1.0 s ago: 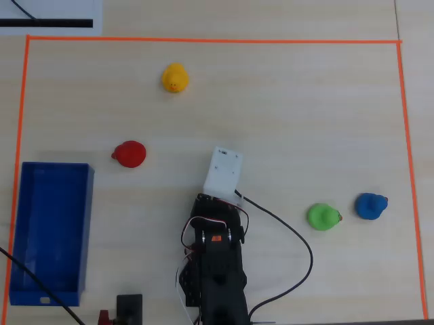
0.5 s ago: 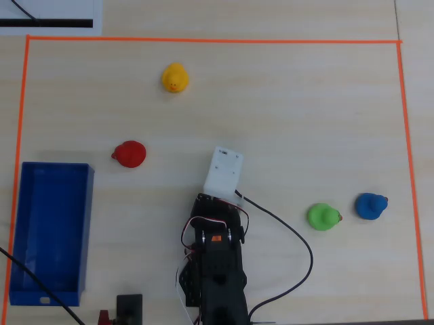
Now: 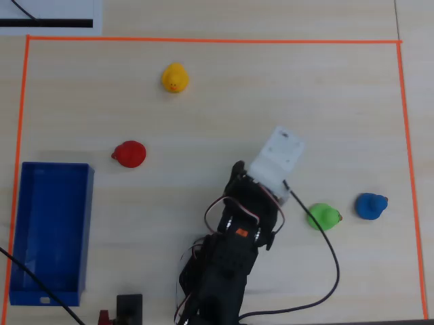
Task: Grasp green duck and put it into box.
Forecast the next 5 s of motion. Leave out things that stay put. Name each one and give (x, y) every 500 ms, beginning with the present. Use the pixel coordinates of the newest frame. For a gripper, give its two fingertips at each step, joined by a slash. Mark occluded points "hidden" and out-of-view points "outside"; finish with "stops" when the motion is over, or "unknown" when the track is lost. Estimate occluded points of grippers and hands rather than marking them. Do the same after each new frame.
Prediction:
gripper: (268, 171)/(255, 160) (379, 217)/(367, 184) (391, 232)/(382, 197) (350, 231)/(338, 200) (343, 234)/(330, 202) (330, 223)/(317, 192) (328, 221)/(324, 212) (323, 214)/(321, 210) (198, 149)/(195, 146) (71, 198)/(67, 198) (71, 209)/(53, 211)

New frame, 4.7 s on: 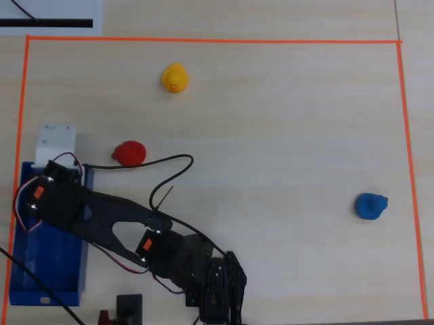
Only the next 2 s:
gripper: (61, 192)/(56, 192) (74, 196)/(31, 199) (161, 117)/(160, 117) (206, 159)/(206, 159) (209, 200)/(208, 200)

